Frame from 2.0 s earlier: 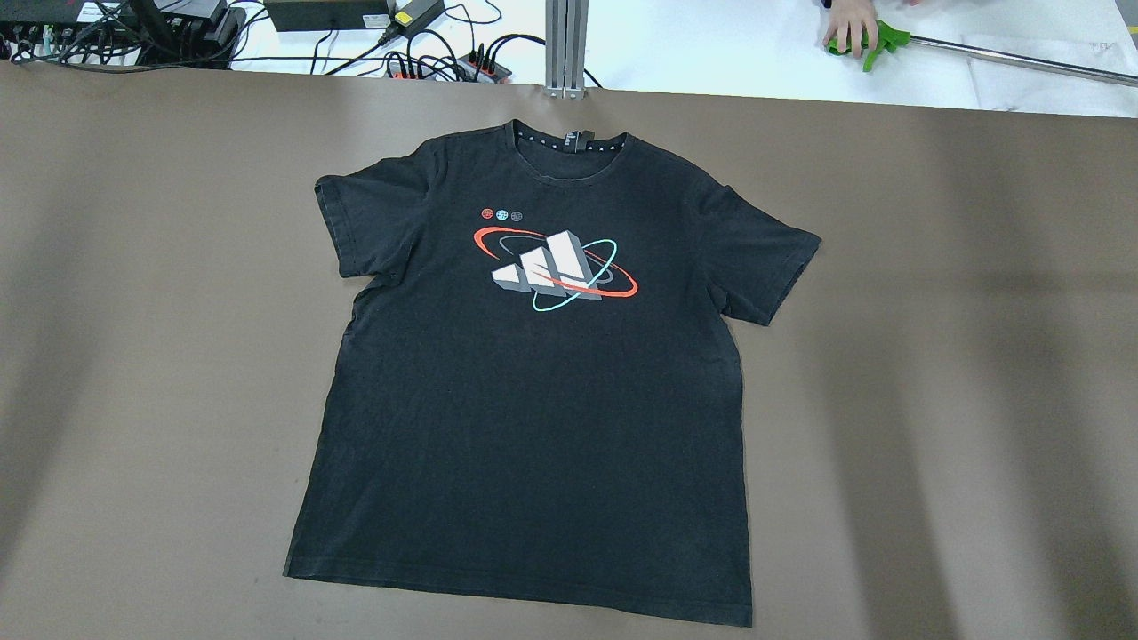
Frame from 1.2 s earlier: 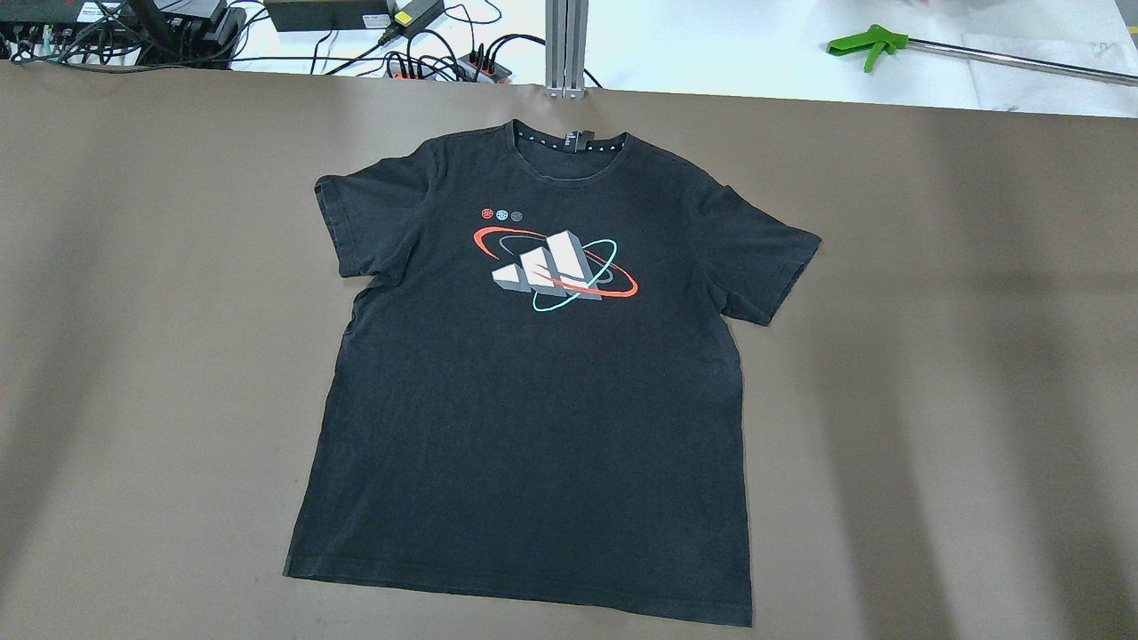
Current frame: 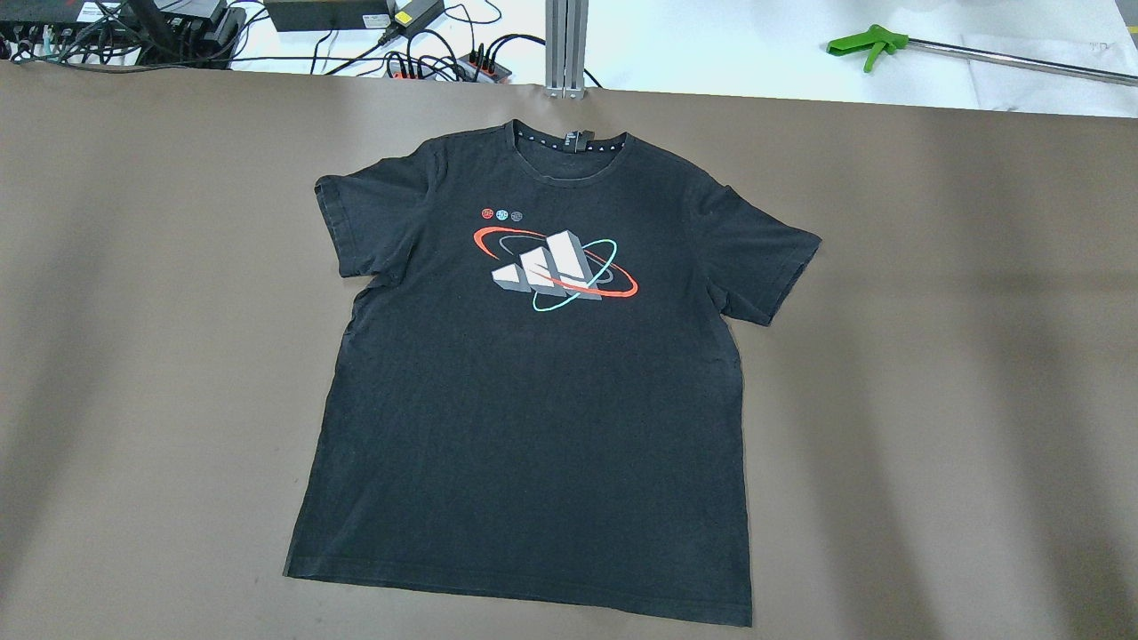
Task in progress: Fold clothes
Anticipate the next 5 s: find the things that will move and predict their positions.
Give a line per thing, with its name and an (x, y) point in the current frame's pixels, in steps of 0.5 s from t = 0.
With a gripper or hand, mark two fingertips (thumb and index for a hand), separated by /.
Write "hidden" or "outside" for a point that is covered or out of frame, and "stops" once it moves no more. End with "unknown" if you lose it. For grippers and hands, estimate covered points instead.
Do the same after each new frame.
robot's left gripper: outside outside outside (1, 99)/(74, 125) (116, 105)/(181, 117) (205, 101)/(263, 109) (262, 108)/(318, 114) (299, 121)/(356, 127) stops
robot's right gripper: outside outside outside (1060, 241)/(1126, 220) (936, 211)/(994, 206) (874, 218)/(929, 214) (840, 228)/(894, 228) (812, 237)/(865, 237) (794, 249)/(845, 250) (789, 244)/(832, 247) (792, 238)/(808, 239)

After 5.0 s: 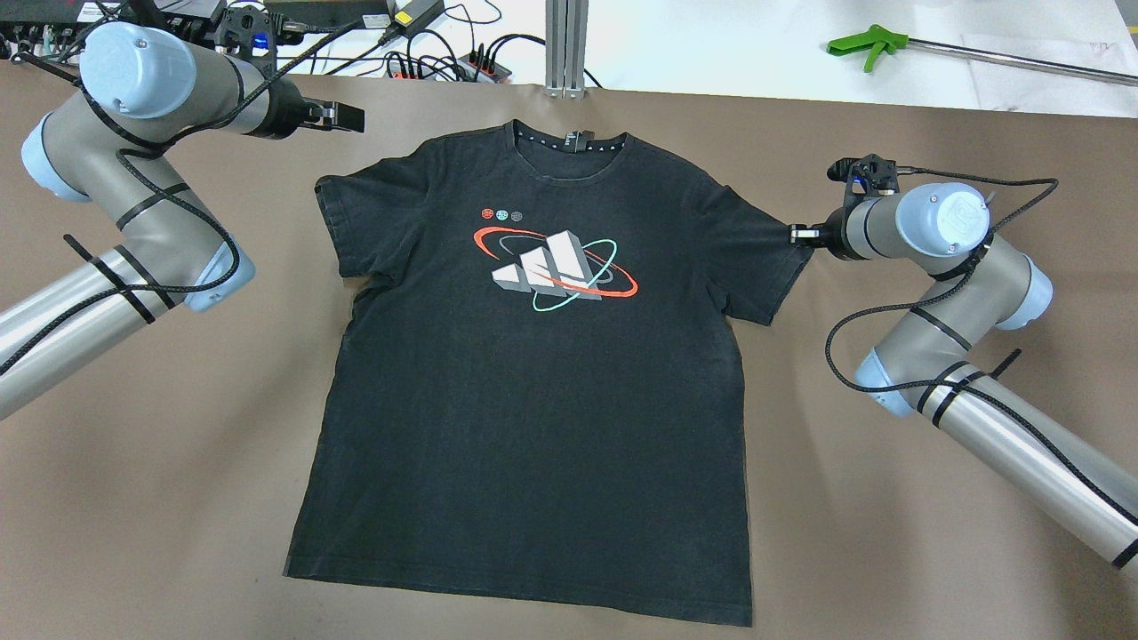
robot's left gripper: (304, 118)/(360, 124) (305, 116)/(362, 123) (306, 116)/(363, 122) (304, 116)/(361, 121) (304, 115)/(361, 121) (306, 112)/(363, 118) (305, 113)/(362, 118) (303, 114)/(360, 120) (288, 127)/(345, 133) (285, 128)/(342, 131) (266, 145)/(321, 154)
robot's right gripper: (791, 237)/(808, 238) (790, 220)/(790, 220) (810, 231)/(821, 231) (803, 238)/(839, 237) (799, 247)/(834, 246) (804, 243)/(806, 243) (780, 226)/(783, 226) (694, 199)/(696, 199) (628, 204)/(639, 204) (605, 213)/(657, 210) (645, 190)/(700, 188)

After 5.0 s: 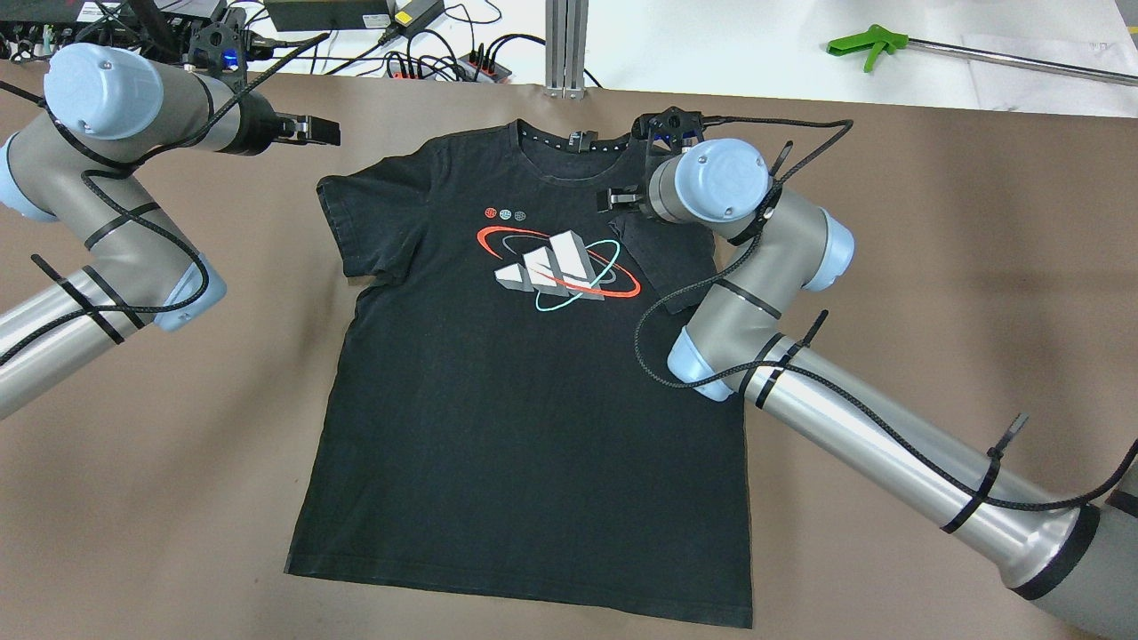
green-handled reacher tool: (982, 55) (982, 55) (982, 55) (982, 50) (982, 45) (983, 39) (987, 30) stops
human hand: outside outside (993, 12)/(1002, 30) (1004, 24)/(1011, 42) (1015, 36)/(1021, 54) (1021, 40)/(1026, 58) (1021, 36)/(1026, 53) stops
robot's left gripper: (265, 145)/(321, 154) (290, 161)/(341, 174) (304, 174)/(354, 187) (302, 181)/(352, 194) (306, 185)/(346, 196) (326, 190)/(332, 191) (351, 159)/(355, 160) (425, 181)/(429, 181) (471, 199)/(474, 200) (480, 194)/(484, 195) (475, 172)/(513, 175)
robot's right gripper: (645, 190)/(701, 188) (673, 180)/(728, 179) (682, 184)/(738, 183) (688, 188)/(744, 188) (694, 192)/(749, 192) stops

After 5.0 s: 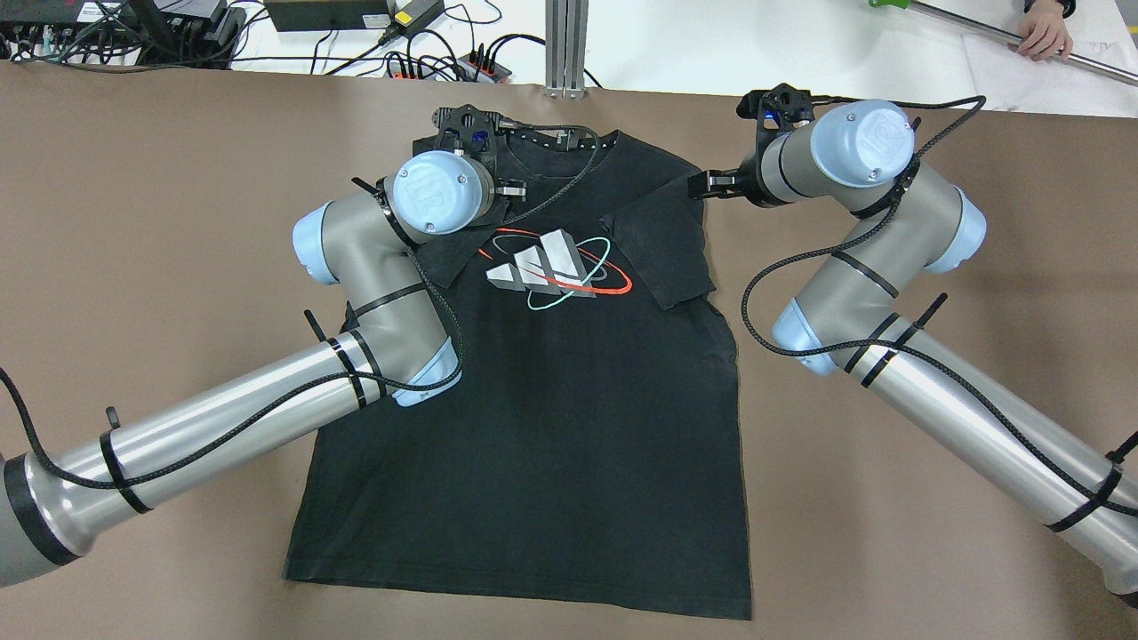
robot's left gripper: (475, 171)/(513, 175) (394, 174)/(451, 174) (307, 244)/(364, 237) (272, 326)/(328, 322) (256, 380)/(309, 377) (231, 394)/(285, 391) (239, 405)/(293, 404) (248, 412)/(303, 412) (252, 412)/(306, 412) (252, 436)/(307, 436) (276, 508)/(331, 509)
robot's right gripper: (697, 193)/(752, 192) (691, 212)/(746, 213) (734, 285)/(788, 288) (768, 378)/(823, 389) (727, 505)/(786, 513) (696, 571)/(757, 577) (705, 588)/(760, 591) (703, 590)/(751, 593) (719, 593)/(724, 593) (715, 592)/(717, 592) (713, 590)/(714, 590)

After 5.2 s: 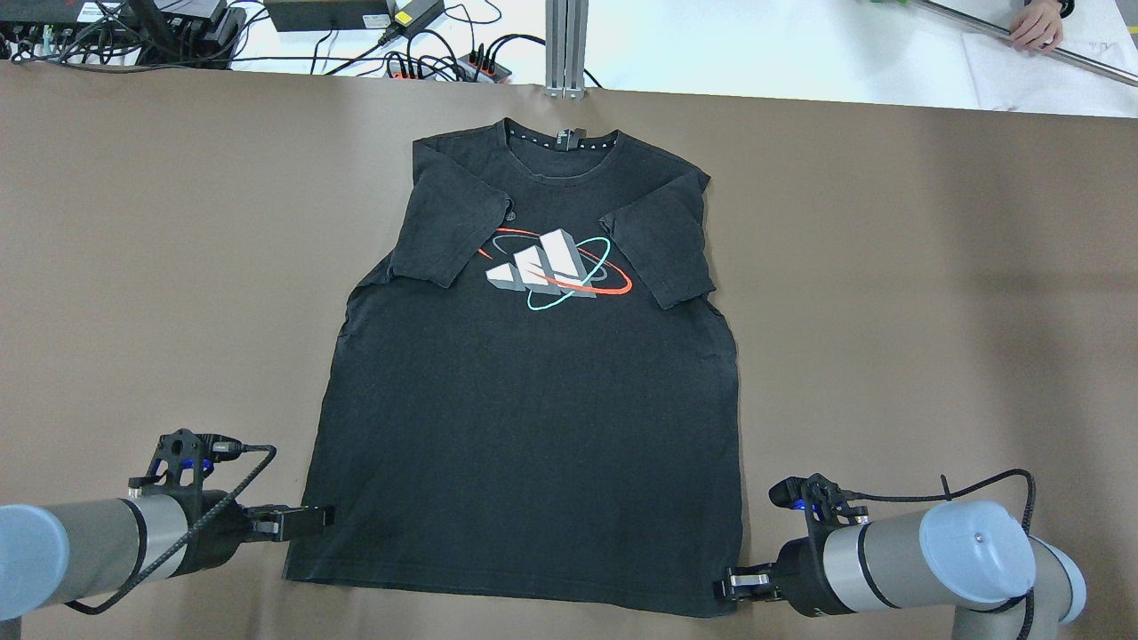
black printed T-shirt: (533, 386) (533, 386) (533, 386) (535, 385) (537, 384) (543, 412) (549, 442) (556, 472) (557, 447) (558, 413) (558, 384)
human hand: (1010, 28)/(1014, 43) (1010, 28)/(1014, 43) (1009, 27)/(1012, 42) outside outside outside outside outside outside outside (902, 5)/(891, 5)
robot's left gripper: (278, 525)/(334, 527) (278, 541)/(334, 544) (296, 548)/(335, 550) (314, 549)/(319, 549) (333, 548)/(337, 549) (324, 541)/(328, 541) (283, 628)/(284, 630) (322, 565)/(325, 566) (352, 442)/(355, 443) (340, 355)/(343, 354) (329, 316)/(332, 314)
robot's right gripper: (713, 590)/(714, 590) (713, 588)/(715, 589) (712, 586)/(713, 586) (706, 583)/(708, 583) (711, 574)/(712, 574) (752, 616)/(753, 616) outside (776, 606)/(776, 606) (761, 495)/(762, 496) (766, 398)/(766, 398) (775, 342)/(775, 343)

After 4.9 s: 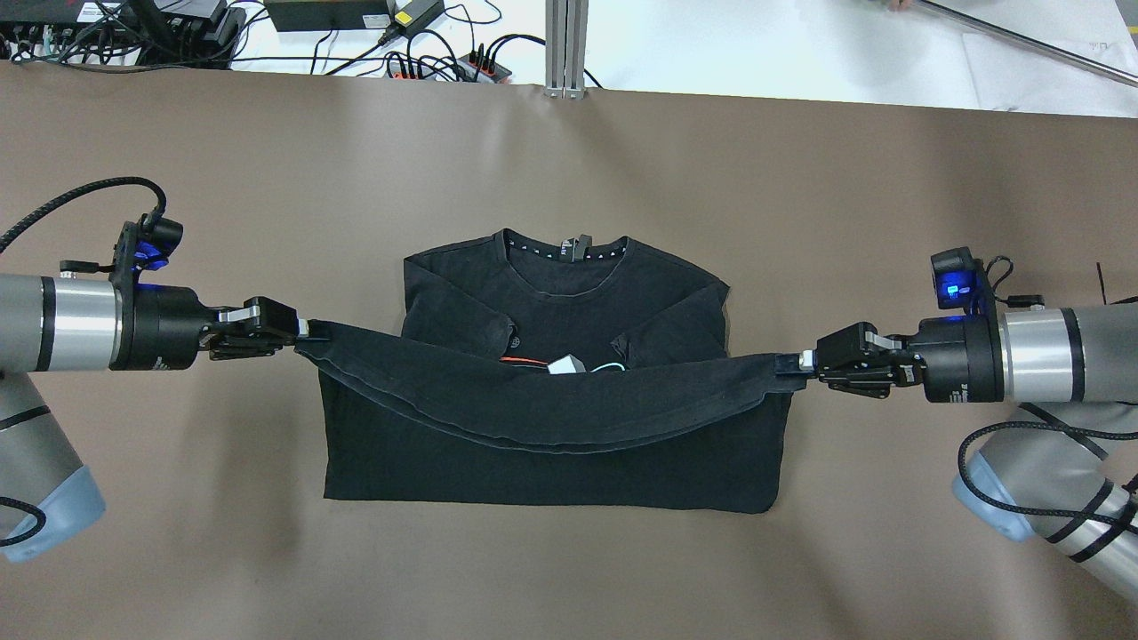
human hand: (902, 5)/(891, 5) outside outside (825, 6)/(808, 8) (843, 9)/(819, 11) (834, 7)/(816, 14) (826, 5)/(814, 15) stops
robot's left gripper: (327, 327)/(330, 325) (343, 283)/(346, 281) (344, 273)/(347, 271) (380, 255)/(383, 253) (356, 254)/(376, 242) (318, 225)/(357, 197) (313, 217)/(351, 188) (310, 212)/(348, 183) (312, 213)/(350, 184) stops
robot's right gripper: (772, 352)/(773, 353) (788, 327)/(788, 328) (789, 314)/(790, 315) (765, 293)/(766, 295) (770, 281)/(788, 302) (766, 304)/(797, 336) (753, 412)/(792, 442) (723, 463)/(764, 491) (735, 483)/(767, 504) (755, 504)/(755, 504) (750, 497)/(763, 505)

